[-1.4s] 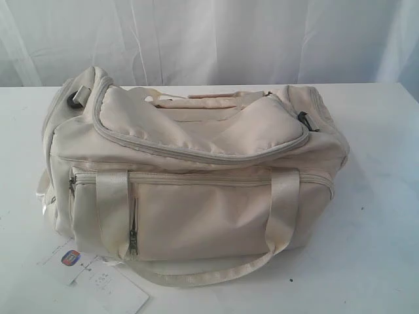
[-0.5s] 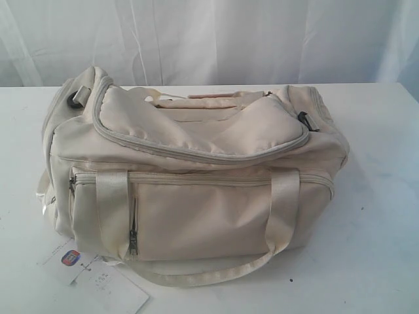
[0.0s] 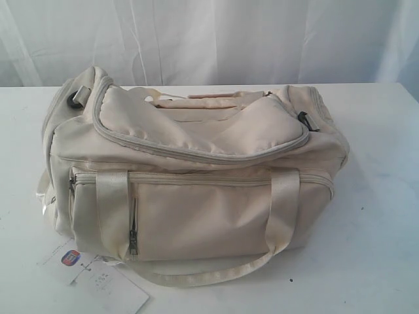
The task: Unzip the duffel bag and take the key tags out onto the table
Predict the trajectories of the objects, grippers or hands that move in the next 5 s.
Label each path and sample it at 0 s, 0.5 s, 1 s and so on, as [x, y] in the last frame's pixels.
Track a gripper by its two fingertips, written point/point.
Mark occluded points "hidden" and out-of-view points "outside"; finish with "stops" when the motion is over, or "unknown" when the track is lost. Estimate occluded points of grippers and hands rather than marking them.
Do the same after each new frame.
robot's left gripper: outside outside [104, 144]/[106, 146] [129, 145]/[131, 147] [130, 154]/[132, 156] stops
robot's right gripper: outside outside outside [410, 35]/[410, 35] [284, 145]/[284, 145] [279, 67]/[279, 67] [247, 97]/[273, 87] [258, 97]/[262, 95] [261, 82]/[264, 80] [251, 111]/[273, 98] [254, 114]/[262, 109]

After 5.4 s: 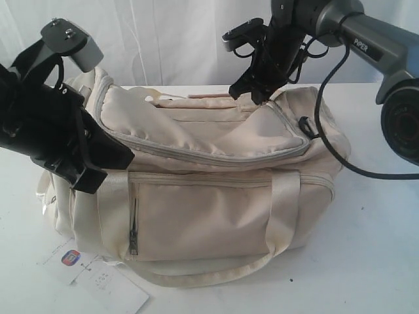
robot's right gripper: [255, 102]/[259, 100] [257, 82]/[262, 80] [260, 86]/[265, 83] [262, 73]/[267, 71] [268, 85]/[273, 83] [274, 92]/[280, 89] [283, 99]/[288, 97] [292, 111]/[298, 108] [302, 138]/[306, 136] [304, 138]/[309, 136] [277, 113]/[307, 93]

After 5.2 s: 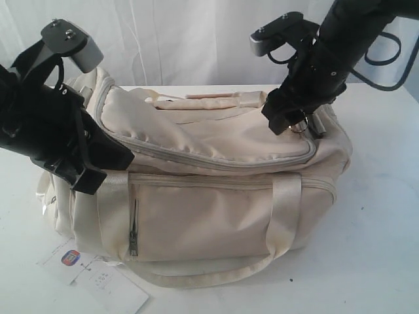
robot's right gripper: [273, 129]/[301, 110] [282, 137]/[297, 128] [296, 114]/[298, 114] [303, 120]/[306, 119] [257, 104]/[283, 91] [271, 137]/[276, 110] [267, 122]/[269, 117] [273, 89]/[274, 87] [282, 112]/[282, 111] [283, 115]/[283, 115] [300, 115]/[301, 115]

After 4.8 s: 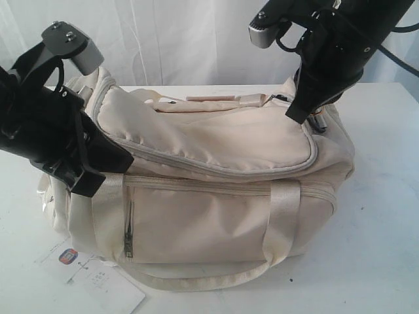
robot's left gripper: [130, 159]/[131, 161] [130, 159]/[131, 161] [130, 159]/[131, 161] [130, 159]/[131, 161] [130, 159]/[131, 161] [130, 159]/[131, 161] [130, 159]/[132, 160] [182, 115]/[184, 116] [269, 205]/[295, 223] [274, 197]/[312, 226] [280, 191]/[318, 219]
robot's right gripper: [299, 114]/[299, 113] [304, 138]/[304, 137] [306, 146]/[307, 145] [303, 161]/[304, 160] [281, 183]/[281, 183] [267, 187]/[269, 186] [238, 166]/[264, 147] [320, 79]/[355, 61] [335, 74]/[372, 62] [328, 89]/[364, 77] [326, 85]/[362, 74]

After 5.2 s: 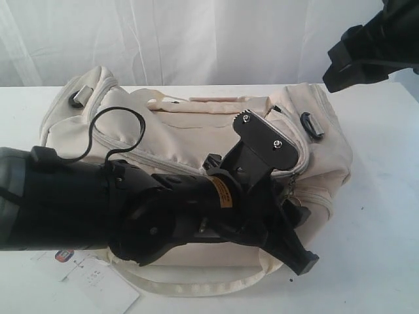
robot's left gripper: [283, 191]/[319, 216] [293, 199]/[308, 210] [299, 195]/[303, 197] [287, 217]/[291, 220] [286, 203]/[290, 206] [287, 196]/[291, 199] [247, 199]/[250, 202] [214, 202]/[217, 205] [159, 182]/[162, 185] [101, 162]/[104, 165] [48, 141]/[52, 144]
robot's right gripper: [326, 85]/[362, 74] [326, 86]/[362, 75] [326, 87]/[362, 76] [304, 115]/[349, 110] [283, 156]/[320, 158] [290, 158]/[293, 158] [291, 157]/[293, 157] stops

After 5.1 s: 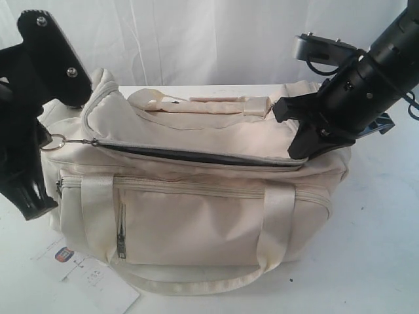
robot's left gripper: [41, 135]/[44, 138] [7, 107]/[10, 110] [7, 112]/[10, 114] [58, 159]/[106, 184] [80, 154]/[129, 163] [104, 148]/[144, 152] [93, 136]/[105, 137] [57, 126]/[70, 129] stops
robot's right gripper: [294, 157]/[295, 157] [297, 158]/[299, 158] [298, 159]/[300, 159] [298, 159]/[300, 159] [298, 159]/[300, 159] [298, 159]/[300, 159] [297, 158]/[299, 158] [270, 138]/[274, 137] [242, 107]/[265, 88] [156, 121]/[171, 80] [123, 158]/[135, 128]

